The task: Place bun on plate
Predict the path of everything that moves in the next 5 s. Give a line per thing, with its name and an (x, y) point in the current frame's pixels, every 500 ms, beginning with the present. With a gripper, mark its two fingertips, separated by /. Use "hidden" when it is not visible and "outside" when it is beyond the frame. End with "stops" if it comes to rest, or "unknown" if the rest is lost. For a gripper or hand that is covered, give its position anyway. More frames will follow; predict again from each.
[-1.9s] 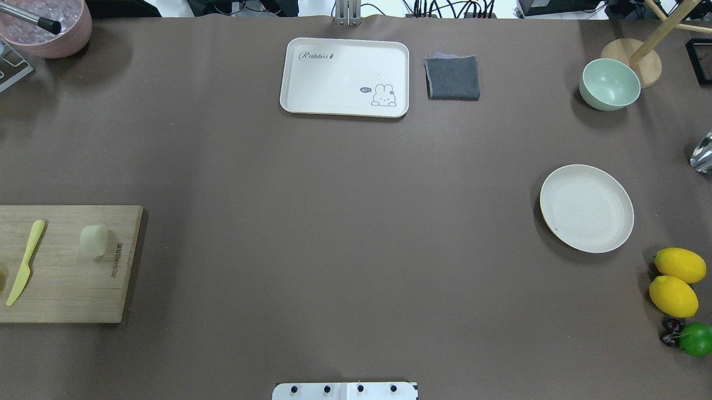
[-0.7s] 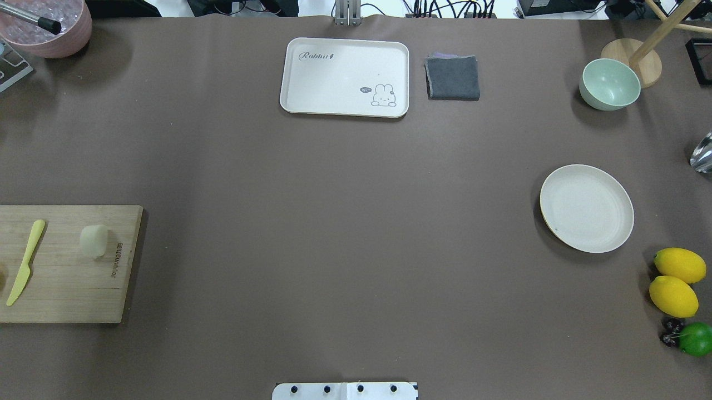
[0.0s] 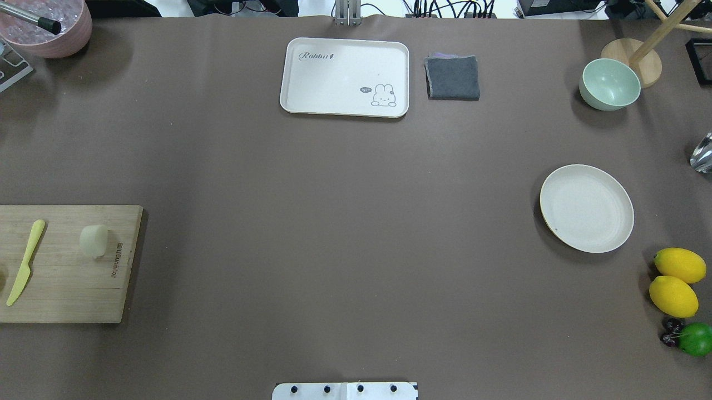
robot's right gripper: outside outside outside outside outside outside outside (664, 169)/(696, 162) (618, 183)/(648, 178) (611, 194)/(641, 187) (612, 199)/(635, 194)

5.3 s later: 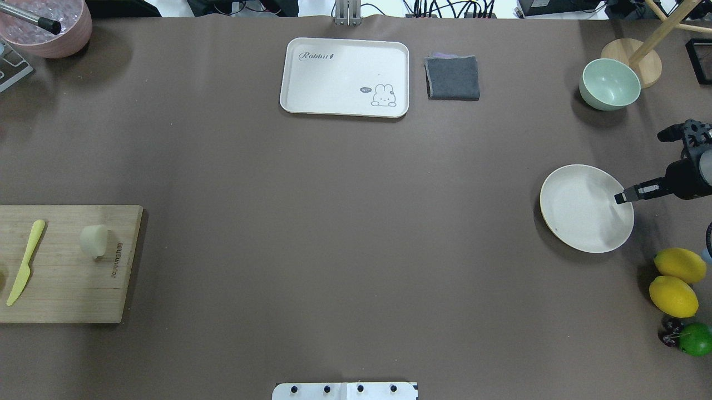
round white plate: (586, 208) (583, 210) (576, 191) (491, 193) (405, 195) (348, 206) (339, 218) stops
robot's left gripper: outside outside outside outside outside outside outside outside outside outside/(37, 166) (60, 205)/(102, 207)
robot's right gripper: (616, 199)/(625, 197) (618, 198)/(619, 198) (614, 183)/(615, 183) (530, 160)/(531, 160) (432, 177)/(433, 177) (390, 204)/(391, 204) (384, 214)/(385, 214) (375, 213)/(395, 213) (393, 182)/(434, 185) (464, 154)/(506, 157) (496, 143)/(538, 146)

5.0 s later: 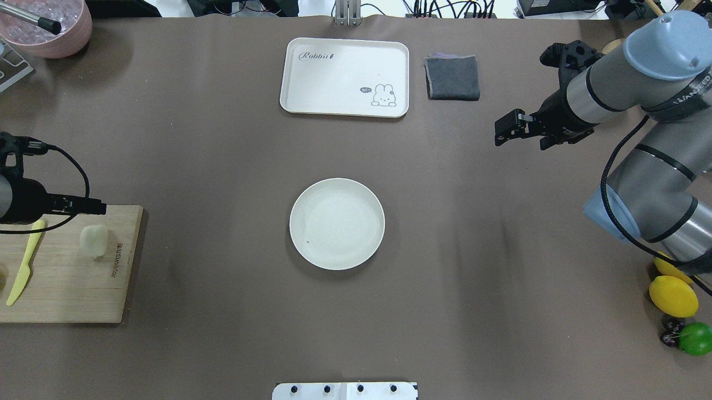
pale steamed bun: (95, 241) (95, 241) (95, 241) (95, 241) (95, 241) (109, 229) (142, 204) (214, 190) (315, 209) (349, 218) (348, 221)
robot's left gripper: (61, 206)/(103, 208) (71, 218)/(112, 222) (70, 225)/(111, 230) (80, 232)/(110, 236) (95, 234)/(98, 235) (108, 222)/(113, 222) (168, 179)/(175, 179) (261, 189)/(269, 189) (336, 212)/(344, 211) (342, 216)/(351, 216) (332, 219)/(353, 218)
robot's right gripper: (497, 142)/(538, 146) (500, 141)/(541, 144) (500, 139)/(541, 143) (500, 137)/(542, 141) (499, 136)/(541, 140) (498, 136)/(539, 140) (499, 137)/(541, 141) (505, 138)/(547, 143) (511, 138)/(553, 143) stops

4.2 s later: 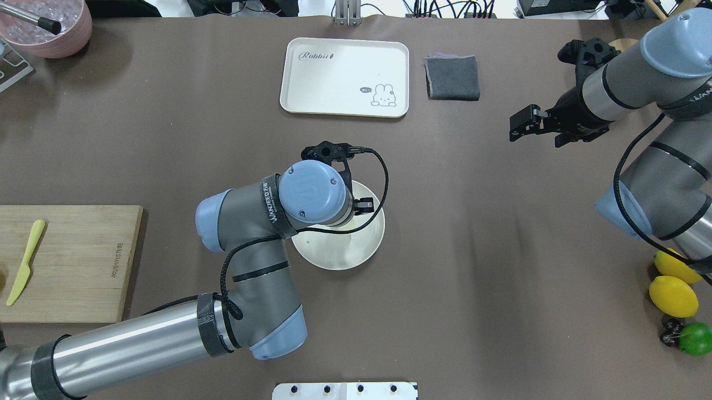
robot's left gripper: (341, 212)/(348, 212) (340, 218)/(351, 217) (330, 219)/(356, 217) (303, 205)/(346, 202) (250, 158)/(293, 156) (173, 129)/(217, 127) (57, 108)/(104, 109) outside outside stops
robot's right gripper: (512, 137)/(553, 142) (513, 136)/(555, 141) (515, 133)/(557, 138) (519, 129)/(561, 135) (555, 129)/(597, 131) (648, 125)/(689, 119) outside outside outside stops

